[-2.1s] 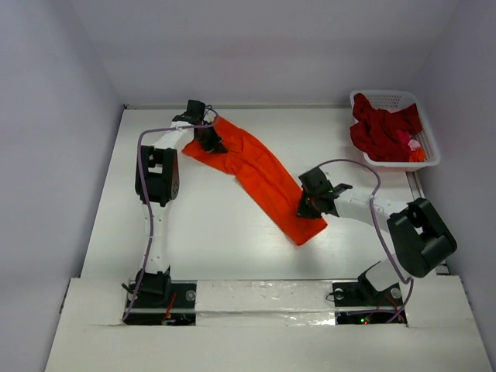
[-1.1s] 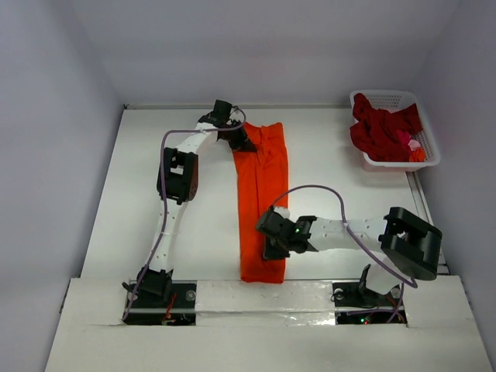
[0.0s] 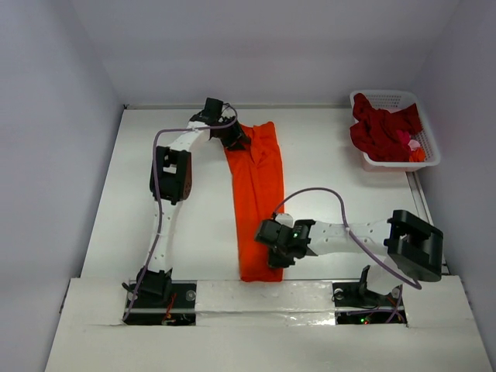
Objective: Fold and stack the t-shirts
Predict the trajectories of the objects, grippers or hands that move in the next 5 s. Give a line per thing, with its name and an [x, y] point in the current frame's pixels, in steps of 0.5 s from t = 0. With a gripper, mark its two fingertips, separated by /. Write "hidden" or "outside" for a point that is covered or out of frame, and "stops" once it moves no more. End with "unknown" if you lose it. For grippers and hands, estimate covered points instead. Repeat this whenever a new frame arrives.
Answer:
robot's left gripper: [245, 148]/[251, 143] [235, 141]/[252, 127] [210, 168]/[230, 156] [213, 229]/[236, 222] [219, 263]/[240, 255] [231, 283]/[253, 274] [234, 274]/[248, 268] [233, 271]/[244, 265] [236, 270]/[247, 263] [239, 270]/[245, 266] [241, 270]/[247, 267]
robot's right gripper: [271, 266]/[271, 266] [267, 255]/[278, 255] [292, 207]/[317, 214] [281, 230]/[303, 235] [284, 251]/[301, 257] [279, 257]/[296, 265] [272, 263]/[287, 269] [270, 265]/[281, 269] [270, 266]/[278, 269] stops

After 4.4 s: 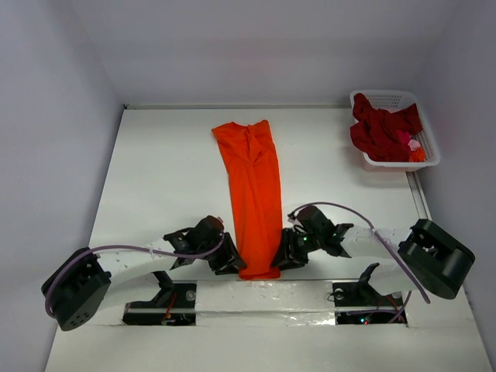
orange t-shirt: [255, 198] [255, 198] [255, 198] [254, 196] [253, 190] [253, 183] [252, 176] [251, 175] [251, 173] stops
robot's left gripper: [238, 270]/[245, 265] [241, 270]/[247, 267] [242, 270]/[244, 269] [243, 264]/[244, 263] [240, 245]/[241, 244] [237, 227]/[238, 226] [235, 208]/[237, 208] [235, 199]/[236, 198] [235, 190]/[236, 190] [233, 188]/[234, 187] [235, 183]/[236, 182]
robot's right gripper: [270, 267]/[276, 269] [270, 268]/[276, 271] [274, 272]/[274, 272] [272, 267]/[272, 267] [273, 261]/[273, 261] [273, 239]/[273, 239] [272, 220]/[272, 220] [272, 205]/[272, 205] [271, 198]/[271, 198] [270, 190]/[270, 190] [271, 187]/[271, 187]

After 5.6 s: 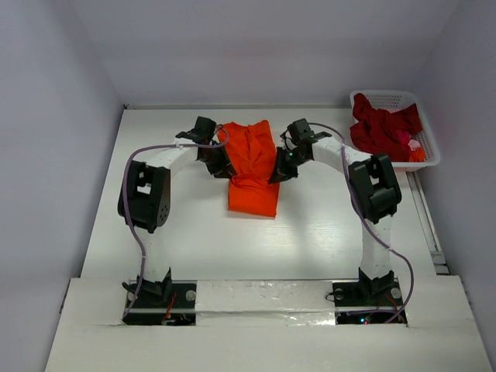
orange t-shirt: [251, 168] [251, 168] [251, 168] [251, 168] [251, 168] [251, 168] [251, 168] [251, 168] [252, 172] [254, 186] [257, 206]
robot's left gripper: [232, 177]/[237, 174] [228, 164]/[241, 155] [227, 167]/[229, 166] [205, 150]/[217, 139] [212, 134]/[220, 123] [211, 126]/[212, 125] [205, 126]/[207, 125] [204, 151]/[205, 150] stops
robot's right gripper: [270, 183]/[270, 183] [268, 156]/[279, 160] [273, 164]/[273, 164] [266, 136]/[279, 144] [273, 119]/[284, 129] [268, 125]/[268, 125] [244, 172]/[244, 172] [256, 190]/[256, 190] [255, 210]/[255, 210] [261, 229]/[261, 229] [261, 251]/[261, 251]

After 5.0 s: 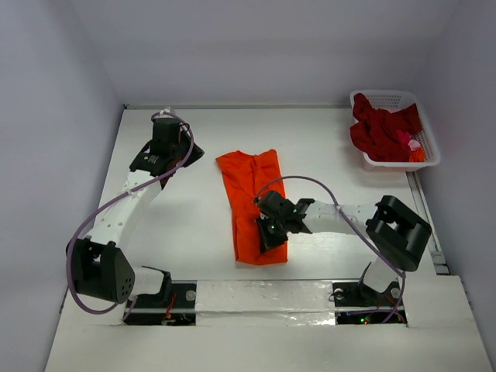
robot's left gripper: [201, 152]/[203, 151] [201, 152]/[203, 151] [191, 151]/[206, 141] [208, 168]/[219, 159] [209, 166]/[218, 158] [209, 161]/[217, 153] [212, 161]/[219, 152] [213, 161]/[219, 153] [214, 156]/[219, 148] stops
robot's right gripper: [261, 251]/[261, 251] [261, 230]/[261, 230] [269, 166]/[290, 167] [266, 154]/[283, 158] [271, 147]/[286, 153] [269, 146]/[283, 153] [268, 151]/[282, 158] [265, 149]/[276, 156] [266, 150]/[274, 156] [265, 152]/[272, 157] [262, 149]/[271, 154]

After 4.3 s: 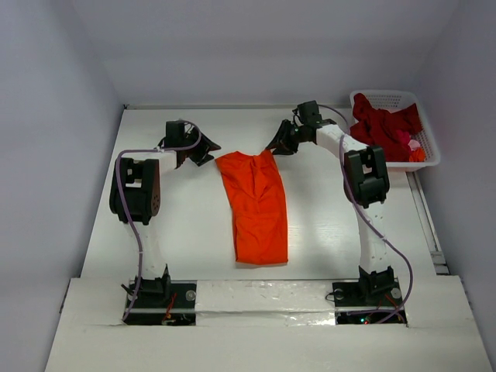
orange t-shirt: [257, 206] [257, 206] [257, 206] [257, 206] [257, 206] [257, 206] [255, 205] [254, 203] [253, 202] [253, 198] [252, 196]
robot's left gripper: [214, 156]/[219, 148] [213, 155]/[219, 147] [213, 154]/[219, 146] [214, 154]/[219, 146] [213, 158]/[219, 150] [211, 164]/[217, 156] [217, 162]/[218, 161] [217, 160]/[218, 159] [219, 148]/[219, 147] [219, 142]/[220, 140] [218, 138]/[219, 137]
robot's right gripper: [266, 149]/[271, 153] [262, 150]/[272, 156] [265, 152]/[270, 154] [269, 154]/[269, 154] [269, 154]/[269, 154] [269, 154]/[269, 154] [269, 154]/[269, 154] [269, 154]/[269, 154] [268, 149]/[268, 149] [271, 143]/[271, 143] [275, 138]/[275, 138]

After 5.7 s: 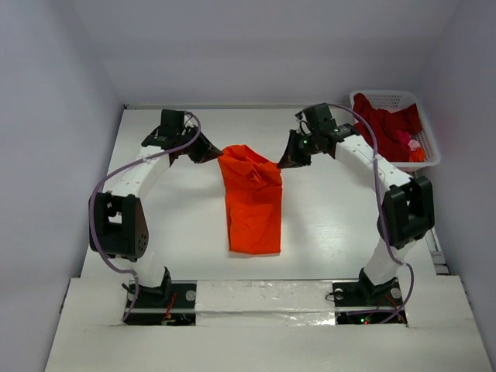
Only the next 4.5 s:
orange t-shirt: [253, 201] [253, 206] [253, 210] [254, 215] [254, 221] [254, 224] stops
robot's left gripper: [221, 154]/[222, 153] [217, 161]/[219, 159] [220, 178]/[221, 177] [217, 177]/[219, 175] [215, 198]/[216, 197] [211, 216]/[213, 215] [205, 239]/[218, 228] [224, 222]/[225, 221] [249, 211]/[250, 210] [254, 220]/[255, 219]
robot's right gripper: [278, 167]/[278, 167] [285, 182]/[285, 182] [286, 185]/[286, 185] [291, 197]/[291, 197] [293, 210]/[293, 210] [293, 233]/[293, 233] [287, 243]/[301, 244] [289, 232]/[289, 232] [270, 222]/[270, 222] [266, 230]/[266, 230]

